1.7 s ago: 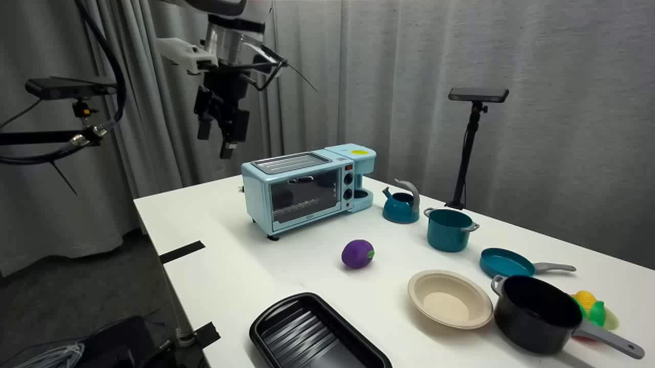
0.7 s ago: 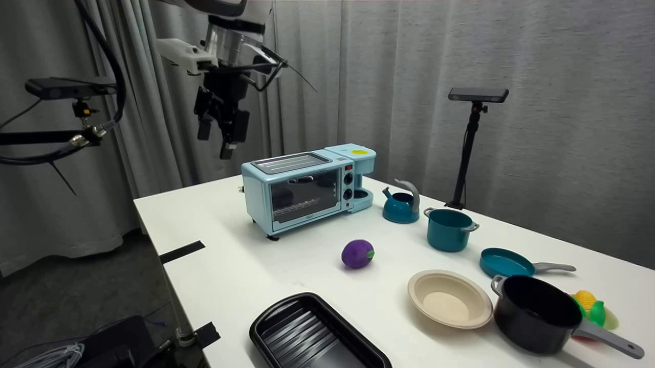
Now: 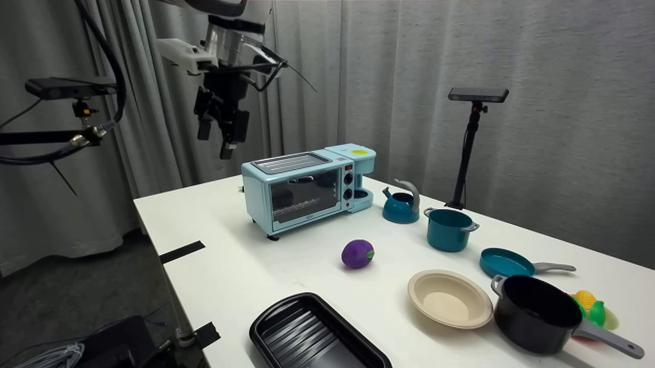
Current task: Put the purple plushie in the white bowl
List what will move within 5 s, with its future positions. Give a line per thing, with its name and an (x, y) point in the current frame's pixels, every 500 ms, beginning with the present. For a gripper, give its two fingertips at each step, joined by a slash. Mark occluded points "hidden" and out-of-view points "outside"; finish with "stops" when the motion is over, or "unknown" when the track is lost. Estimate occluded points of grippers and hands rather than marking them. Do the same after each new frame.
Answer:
gripper: (225, 158)/(205, 140) (230, 158)/(210, 141) (262, 156)/(240, 140) (309, 166)/(286, 153) (342, 185)/(318, 173) (360, 205)/(335, 192) (365, 209)/(341, 198) (369, 218)/(344, 206) (374, 237)/(350, 224) (376, 251)/(352, 237) (368, 260)/(351, 249)

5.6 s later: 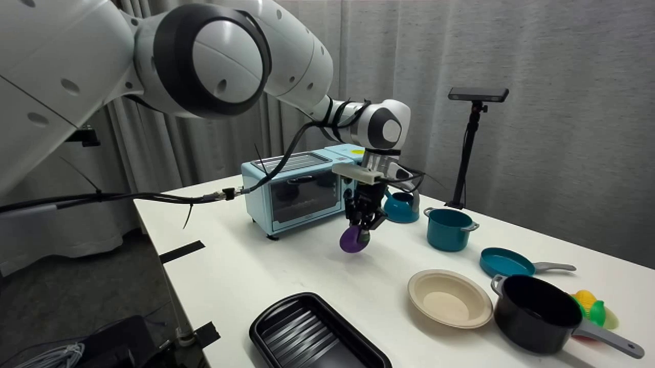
purple eggplant plushie: (355, 238) (375, 226) (395, 215) (419, 209) (448, 233) (459, 263) (459, 275) (458, 286) (456, 296) stops
gripper: (359, 242)/(353, 238) (368, 209)/(362, 207) (389, 197)/(383, 195) (424, 211)/(417, 208) (454, 236)/(446, 232) (465, 268)/(457, 262) (457, 290)/(450, 284) (458, 302)/(452, 295) (470, 304)/(449, 284) (480, 282)/(453, 259) (483, 268)/(455, 245)

